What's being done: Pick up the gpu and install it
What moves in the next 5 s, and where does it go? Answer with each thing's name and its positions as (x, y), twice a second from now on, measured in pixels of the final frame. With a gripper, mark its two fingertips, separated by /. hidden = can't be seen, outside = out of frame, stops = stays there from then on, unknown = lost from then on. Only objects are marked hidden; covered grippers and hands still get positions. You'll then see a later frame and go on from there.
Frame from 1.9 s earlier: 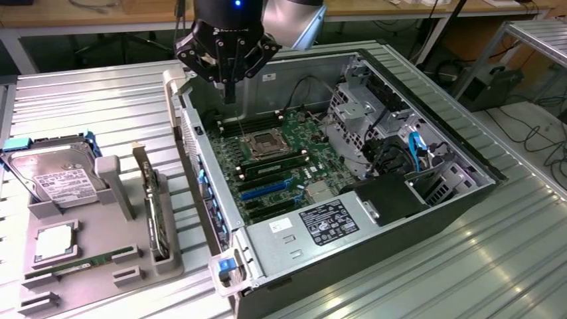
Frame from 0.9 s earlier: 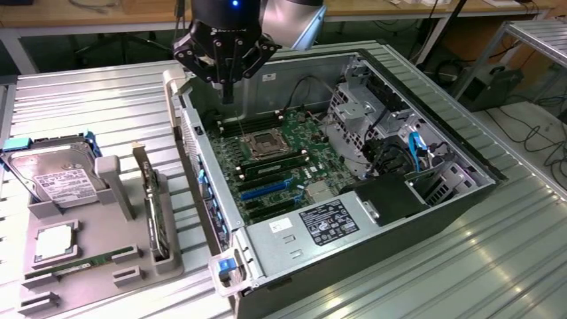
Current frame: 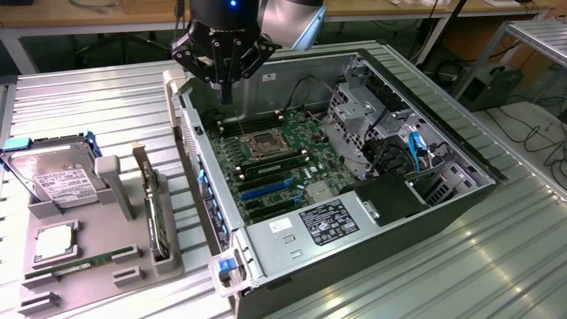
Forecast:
gripper: (226, 100)/(226, 100) (225, 100)/(225, 100) (225, 100)/(224, 100) (223, 100)/(223, 100) (222, 101)/(221, 101) (220, 101)/(219, 101) (218, 101)/(218, 101) (217, 101)/(217, 101) (215, 102)/(215, 102) stops

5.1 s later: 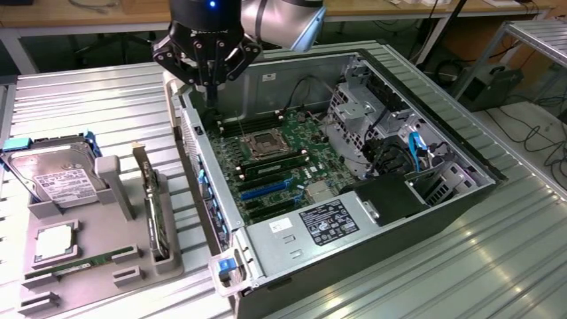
gripper: (212, 102)/(212, 102) (211, 102)/(210, 102) (209, 103)/(209, 103) (207, 103)/(207, 103) (205, 103)/(205, 103) (203, 104)/(202, 104) (201, 104)/(201, 104) (199, 104)/(199, 104) (197, 105)/(196, 105) stops

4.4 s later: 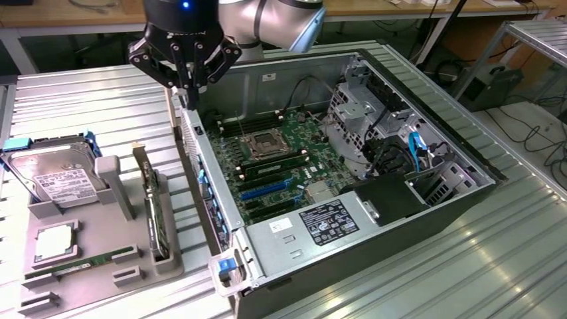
gripper: (195, 105)/(194, 105) (193, 105)/(192, 105) (191, 106)/(191, 106) (189, 106)/(189, 106) (188, 106)/(187, 106) (186, 107)/(185, 107) (184, 107)/(184, 107) (182, 107)/(181, 107) (180, 108)/(179, 108) stops

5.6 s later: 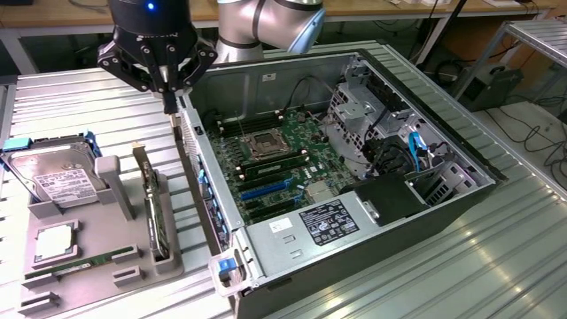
gripper: (172, 109)/(172, 109) (170, 109)/(170, 109) (168, 110)/(167, 110) (166, 110)/(166, 110) (164, 110)/(164, 110) (162, 111)/(162, 111) stops

